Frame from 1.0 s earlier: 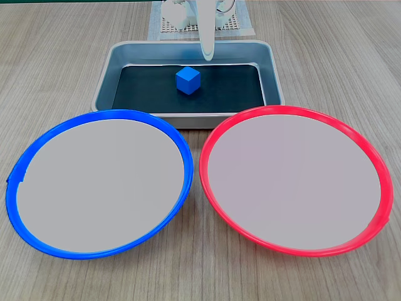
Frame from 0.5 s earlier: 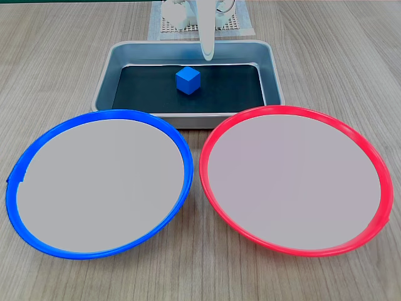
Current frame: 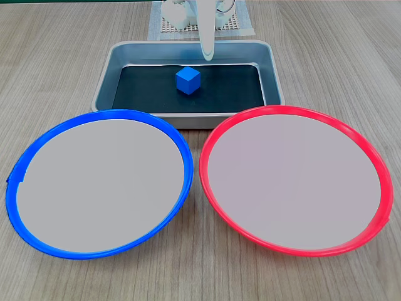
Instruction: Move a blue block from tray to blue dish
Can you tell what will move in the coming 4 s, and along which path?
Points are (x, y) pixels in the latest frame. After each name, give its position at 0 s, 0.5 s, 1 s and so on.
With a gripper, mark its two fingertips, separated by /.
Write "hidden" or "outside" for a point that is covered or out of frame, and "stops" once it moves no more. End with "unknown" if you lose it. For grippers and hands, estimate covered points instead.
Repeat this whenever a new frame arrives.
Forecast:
blue block: (188, 80) (188, 80) (188, 80) (188, 80) (172, 58) (114, 148) (109, 182) (120, 194) (126, 202)
white robot gripper: (208, 60)/(208, 56) (195, 65)/(205, 66) (183, 70)/(201, 76) (170, 75)/(198, 87) (165, 58)/(185, 68) (112, 140)/(126, 159) (128, 128)/(136, 140) (164, 85)/(166, 87) (186, 60)/(184, 55)

